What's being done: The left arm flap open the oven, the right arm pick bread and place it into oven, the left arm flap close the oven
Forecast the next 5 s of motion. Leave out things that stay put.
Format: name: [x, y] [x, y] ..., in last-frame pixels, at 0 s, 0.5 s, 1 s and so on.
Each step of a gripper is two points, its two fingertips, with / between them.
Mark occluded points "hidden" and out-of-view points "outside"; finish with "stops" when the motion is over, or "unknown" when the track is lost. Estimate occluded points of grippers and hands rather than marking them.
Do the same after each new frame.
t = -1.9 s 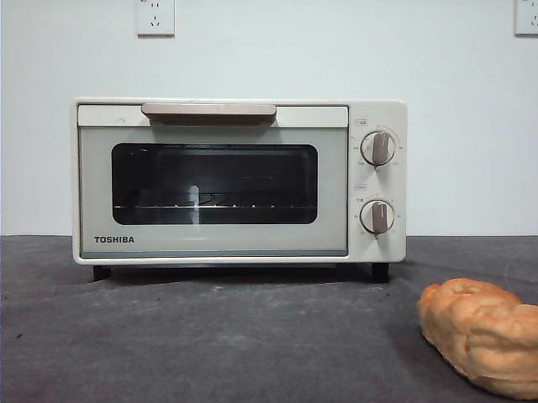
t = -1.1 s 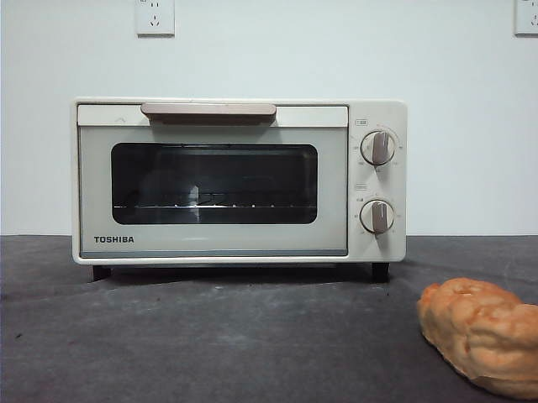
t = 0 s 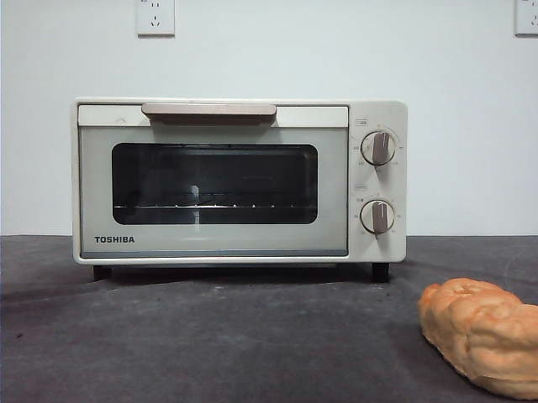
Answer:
golden bread loaf: [486, 338] [486, 338] [486, 338] [486, 338] [486, 338] [486, 338] [481, 302] [472, 182] [474, 101] [481, 85] [482, 84]
left gripper: outside outside outside outside outside outside outside outside [124, 22]/[130, 16] [178, 69]/[184, 64] [192, 103]/[199, 99]
right gripper: outside outside [505, 127]/[536, 139] [467, 222]/[536, 231] [431, 297]/[520, 301] [442, 326]/[502, 320] [442, 292]/[493, 286] [431, 178]/[480, 171] [432, 102]/[481, 94] [441, 85]/[489, 79] [443, 85]/[490, 78]

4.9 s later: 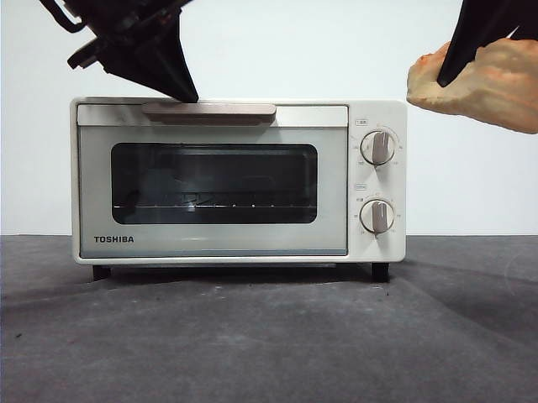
golden bread loaf: [482, 84] [484, 85] [485, 86] [485, 86] [485, 86] [434, 96] [296, 127] [240, 172] [238, 188] [240, 193] [240, 196]
oven door with glass window: [213, 181] [212, 181] [210, 181] [202, 199] [195, 254] [198, 277] stops
left gripper: [190, 102]/[197, 99] [198, 104]/[206, 100] [207, 111]/[215, 107] [211, 139]/[220, 135] [196, 141]/[206, 136] [108, 109]/[118, 102] outside outside outside outside outside
right gripper: [442, 85]/[490, 78] [444, 87]/[492, 80] [446, 89]/[493, 81] [446, 89]/[493, 81] [445, 89]/[493, 81] [396, 95]/[446, 87] [266, 118]/[312, 114] [224, 155]/[261, 161] [224, 172]/[263, 183] [213, 171]/[269, 181] [229, 107]/[295, 121]

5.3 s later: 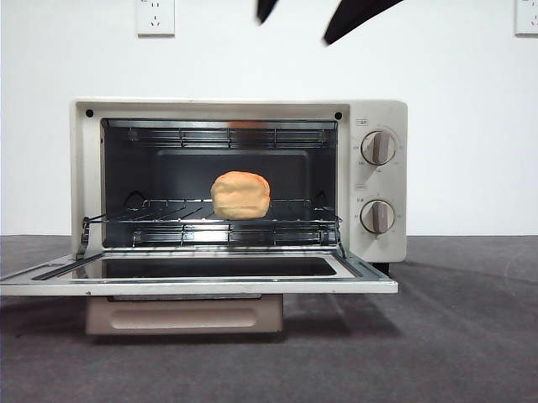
oven door with glass window: [198, 277] [198, 277] [198, 277] [198, 277] [198, 277] [198, 268] [202, 235] [212, 189] [214, 181] stops
left gripper: outside outside [0, 79]/[7, 73] [4, 218]/[13, 211] [20, 297]/[28, 290] [38, 306]/[46, 297] [58, 267]/[65, 258] [85, 207]/[90, 200] [86, 172]/[90, 164] [68, 110]/[73, 103] outside

